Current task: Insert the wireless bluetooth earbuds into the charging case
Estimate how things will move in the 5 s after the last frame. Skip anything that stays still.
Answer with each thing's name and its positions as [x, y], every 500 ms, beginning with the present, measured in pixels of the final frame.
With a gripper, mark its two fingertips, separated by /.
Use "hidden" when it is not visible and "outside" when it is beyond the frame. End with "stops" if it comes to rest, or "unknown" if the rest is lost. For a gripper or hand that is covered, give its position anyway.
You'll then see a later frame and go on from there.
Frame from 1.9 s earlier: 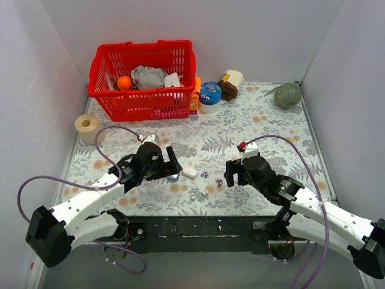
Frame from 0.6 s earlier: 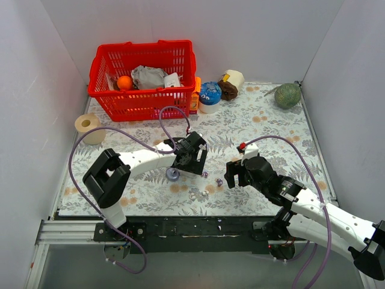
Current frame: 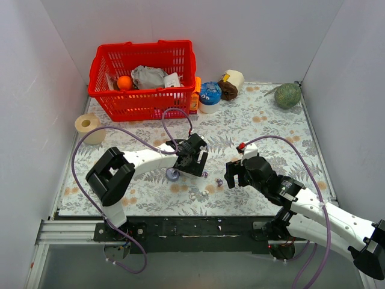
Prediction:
white earbud charging case: hidden hidden hidden hidden hidden [187, 168] [189, 171] [194, 176] [195, 176] [194, 174] [193, 173]
robot's left gripper: [180, 168]/[197, 174] [180, 170]/[196, 175] [179, 169]/[197, 175] [182, 169]/[196, 176] [182, 170]/[196, 175] [186, 157]/[200, 165] [187, 161]/[197, 177] [193, 166]/[202, 183] stops
robot's right gripper: [225, 175]/[242, 169] [225, 175]/[242, 169] [225, 176]/[242, 169] [226, 176]/[243, 170] [225, 177]/[242, 170] [219, 160]/[236, 153] [201, 162]/[217, 152] [191, 171]/[205, 162] [190, 173]/[203, 165] [192, 175]/[206, 167] [196, 171]/[210, 165]

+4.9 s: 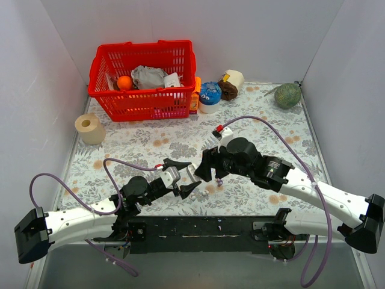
white earbud charging case: [193, 173] [193, 172] [193, 172] [194, 170] [201, 162] [207, 165] [207, 170] [205, 171] [204, 172] [204, 172] [200, 172]
robot's left gripper: [192, 164]/[201, 180] [191, 164]/[201, 180] [192, 164]/[201, 179] [191, 163]/[201, 178] [185, 156]/[201, 174] [197, 158]/[206, 180] [205, 171]/[208, 188] [206, 168]/[209, 183] [207, 169]/[209, 180] [208, 171]/[209, 179] [204, 172]/[205, 177]
robot's right gripper: [195, 172]/[209, 165] [198, 169]/[210, 163] [196, 168]/[203, 164] [199, 166]/[199, 166] [206, 152]/[206, 152] [211, 157]/[211, 157] [209, 161]/[209, 161] [207, 162]/[207, 162] [206, 163]/[206, 163] [206, 164]/[206, 164] [202, 166]/[211, 152]

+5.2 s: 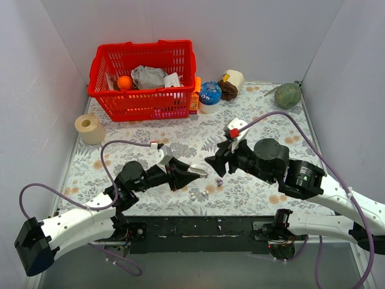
robot's left gripper: [198, 169]/[200, 174] [196, 173]/[198, 178] [197, 175]/[199, 180] [198, 178]/[199, 183] [198, 174]/[199, 179] [198, 174]/[200, 179] [198, 174]/[199, 179] [198, 176]/[200, 185] [198, 166]/[203, 189] [204, 167]/[208, 187] [206, 170]/[208, 187]
robot's right gripper: [205, 158]/[217, 145] [197, 171]/[206, 158] [195, 170]/[203, 159] [198, 166]/[206, 156] [194, 169]/[204, 154] [195, 172]/[203, 160] [196, 170]/[200, 164] [198, 169]/[198, 169] stops

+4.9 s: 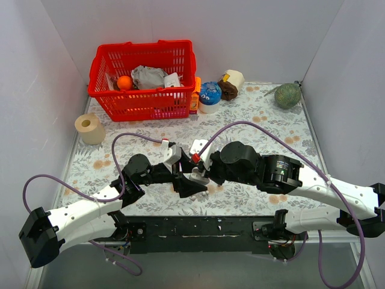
robot's left gripper: [206, 170]/[208, 187] [206, 174]/[207, 184] [206, 173]/[207, 186] [206, 175]/[207, 184] [205, 177]/[205, 185] [197, 177]/[198, 183] [200, 172]/[202, 177] [203, 179]/[205, 181] [204, 180]/[207, 181] [198, 174]/[211, 179] [178, 149]/[196, 145]
robot's right gripper: [200, 168]/[200, 168] [199, 169]/[199, 169] [199, 169]/[199, 169] [199, 168]/[199, 168] [196, 173]/[202, 161] [207, 161]/[217, 149] [200, 169]/[210, 158] [220, 166]/[230, 161] [215, 173]/[225, 167] [215, 173]/[226, 167] [220, 169]/[233, 163]

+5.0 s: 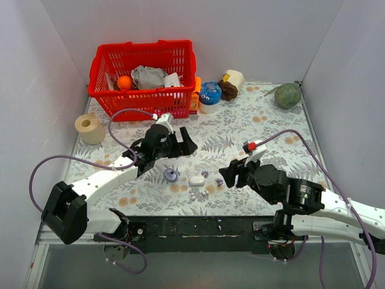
robot's left gripper: [178, 149]/[196, 146] [193, 167]/[212, 159] [182, 181]/[203, 172] [183, 182]/[205, 179] [187, 180]/[209, 180] [186, 181]/[206, 180] [186, 181]/[205, 179] [187, 181]/[203, 180] [182, 182]/[197, 182] [193, 173]/[202, 188] [199, 168]/[205, 186]
robot's right gripper: [220, 169]/[233, 163] [219, 173]/[232, 168] [225, 173]/[237, 169] [227, 176]/[239, 172] [228, 176]/[239, 172] [228, 176]/[240, 172] [229, 177]/[241, 173] [230, 177]/[241, 174] [229, 171]/[242, 166] [207, 165]/[222, 155] [194, 175]/[208, 163]

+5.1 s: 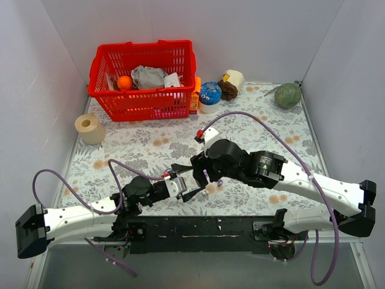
white earbud charging case: [199, 178] [199, 177] [199, 175] [197, 174] [198, 172] [202, 168] [206, 172] [204, 175] [201, 175] stops
robot's left gripper: [199, 168]/[205, 186] [198, 167]/[204, 185] [196, 166]/[203, 183] [196, 165]/[203, 183] [195, 165]/[203, 182] [190, 157]/[205, 178] [201, 167]/[206, 187] [206, 177]/[206, 191] [207, 176]/[207, 187] [207, 174]/[208, 185] [207, 172]/[208, 184]
robot's right gripper: [194, 175]/[208, 164] [200, 171]/[214, 161] [206, 167]/[217, 160] [200, 171]/[206, 166] [201, 168]/[202, 168] [206, 162]/[206, 162] [210, 165]/[210, 165] [207, 167]/[207, 167] [203, 167]/[203, 167] stops

